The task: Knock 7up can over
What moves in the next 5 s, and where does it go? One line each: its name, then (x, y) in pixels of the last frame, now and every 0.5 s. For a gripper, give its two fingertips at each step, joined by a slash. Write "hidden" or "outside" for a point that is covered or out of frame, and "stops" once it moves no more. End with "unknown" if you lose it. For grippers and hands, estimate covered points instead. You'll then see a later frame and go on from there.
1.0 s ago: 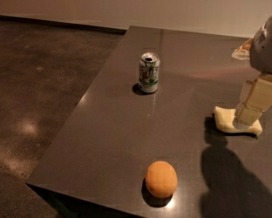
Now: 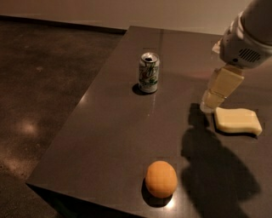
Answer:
7up can: (149, 73) (149, 73) (149, 73) (149, 73) (149, 73) (149, 73) (149, 73) (150, 71) (154, 66) (162, 63) (166, 69)
robot gripper: (206, 109)/(214, 49) (185, 99)/(203, 47) (169, 89)/(194, 45) (155, 86)/(182, 46) (143, 85)/(172, 49) (135, 84)/(164, 50) (136, 79)/(154, 57) (140, 73)/(149, 62) (144, 68)/(153, 57) (152, 68)/(159, 57) (157, 75)/(162, 64)

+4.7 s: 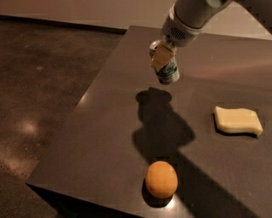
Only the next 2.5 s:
7up can: (164, 63) (166, 72) (166, 78) (166, 81) (160, 85) (154, 89)
robot gripper: (155, 68)/(161, 57) (158, 79)/(163, 67) (159, 85)/(163, 73) (159, 88)/(162, 76) (159, 97)/(162, 74) (159, 105)/(162, 70)

